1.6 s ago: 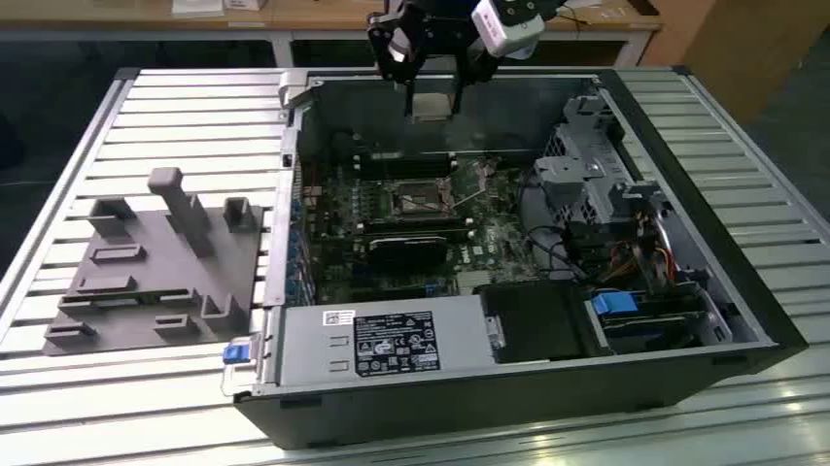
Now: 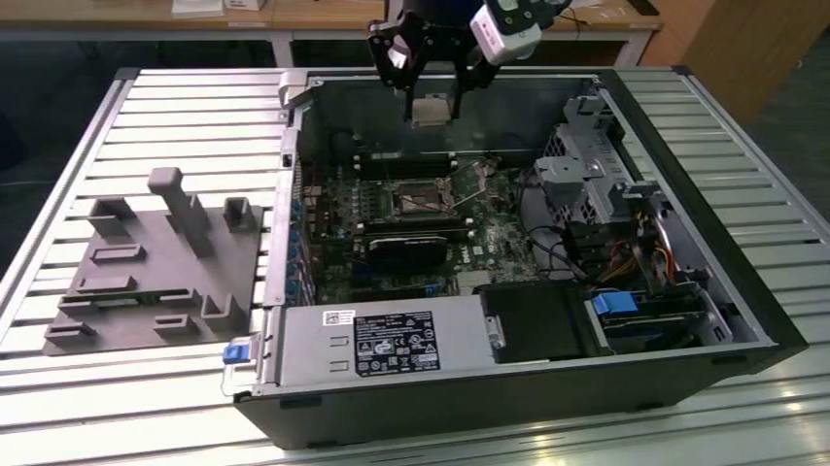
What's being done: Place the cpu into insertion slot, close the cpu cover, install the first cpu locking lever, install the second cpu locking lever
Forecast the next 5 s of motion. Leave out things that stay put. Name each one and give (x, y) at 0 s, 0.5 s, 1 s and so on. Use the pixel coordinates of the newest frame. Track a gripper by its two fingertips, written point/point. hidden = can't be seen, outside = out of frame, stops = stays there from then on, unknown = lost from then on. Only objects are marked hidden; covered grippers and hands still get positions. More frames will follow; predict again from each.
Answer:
silver square CPU: (431, 113) (430, 117) (430, 122) (429, 126) (430, 128) (430, 130) (430, 132) (431, 134) stops
gripper: (449, 125)/(412, 125) (449, 128)/(412, 128) (448, 133)/(412, 133) (448, 138)/(412, 137) (449, 142)/(412, 139) (450, 144)/(413, 140) (450, 147)/(415, 140) (451, 149)/(416, 140) (451, 152)/(418, 140) stops

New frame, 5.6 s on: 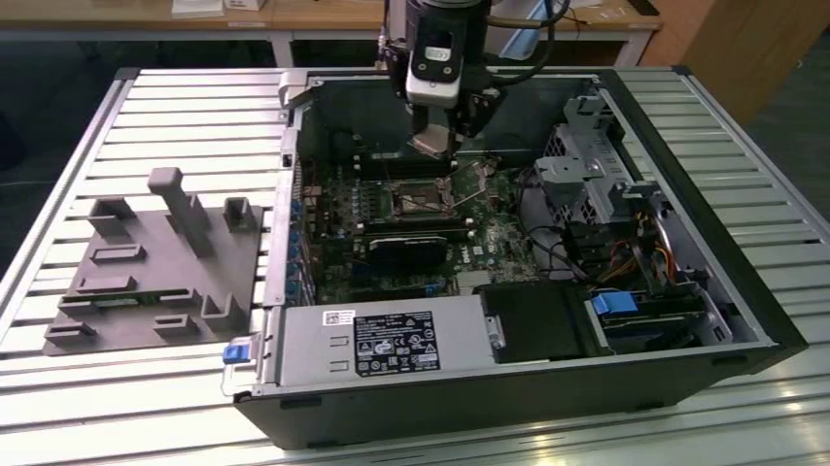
silver square CPU: (432, 141) (432, 143) (432, 145) (432, 147) (432, 149) (432, 153) (432, 156) (432, 160) (433, 162) stops
gripper: (452, 159)/(423, 142) (451, 162)/(425, 143) (451, 164)/(427, 144) (450, 166)/(429, 145) (450, 170)/(431, 147) (448, 174)/(432, 150) (447, 178)/(434, 154) (446, 182)/(435, 157) (444, 185)/(437, 160) (443, 189)/(439, 164) (441, 193)/(437, 167)

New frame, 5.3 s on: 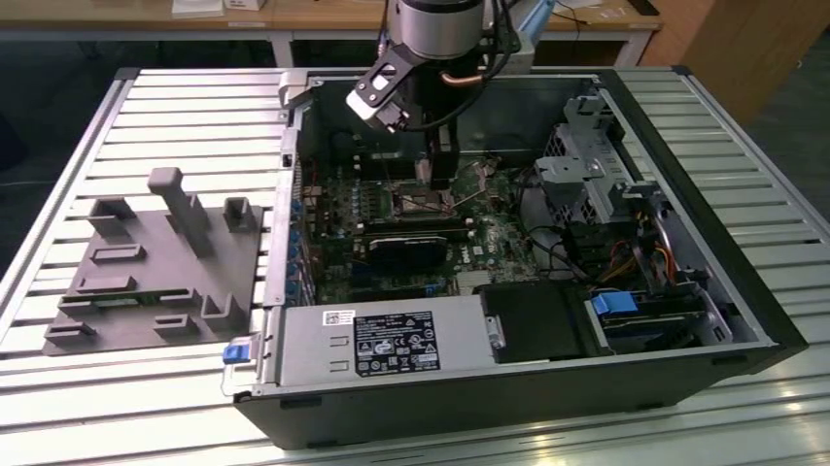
silver square CPU: (433, 170) (432, 172) (430, 175) (429, 178) (428, 181) (427, 183) (426, 185) (424, 187) (423, 189) stops
gripper: (439, 194)/(436, 169) (437, 197)/(433, 172) (436, 199)/(431, 174) (434, 200)/(429, 176) (433, 202)/(427, 178) (432, 202)/(426, 179) (430, 204)/(425, 180) (429, 205)/(424, 182) stops

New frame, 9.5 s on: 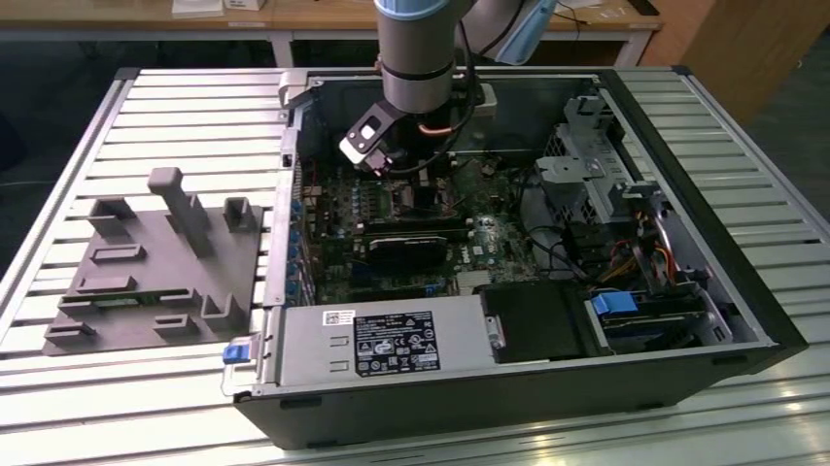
gripper: (422, 215)/(419, 192) (422, 217)/(419, 190) (422, 216)/(419, 189) (423, 213)/(419, 186) (423, 211)/(419, 184) (423, 210)/(419, 185) (422, 206)/(420, 191) (422, 201)/(421, 197) (421, 199)/(421, 199) (422, 196)/(422, 196) (422, 190)/(422, 190)

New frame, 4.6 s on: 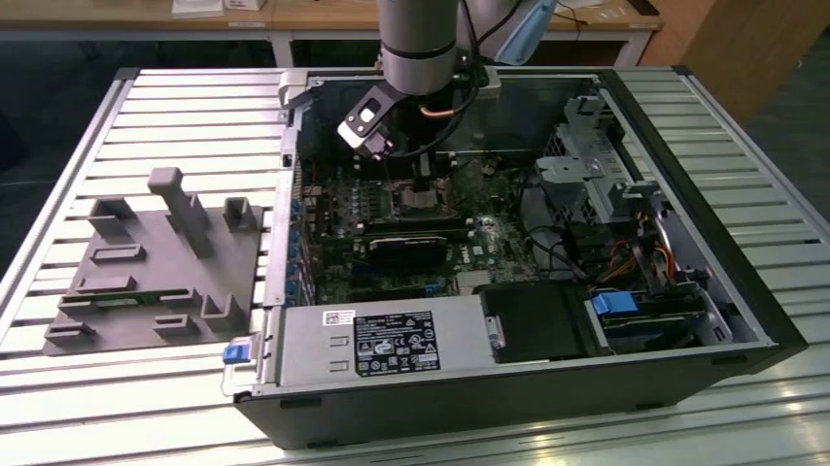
gripper: (422, 195)/(422, 195) (422, 189)/(422, 189) (423, 182)/(423, 182) (424, 175)/(424, 175) (424, 173)/(424, 173) (424, 173)/(424, 173) (424, 173)/(424, 173) (424, 173)/(424, 173) (427, 173)/(427, 172) (436, 172)/(436, 172) (448, 172)/(448, 172)

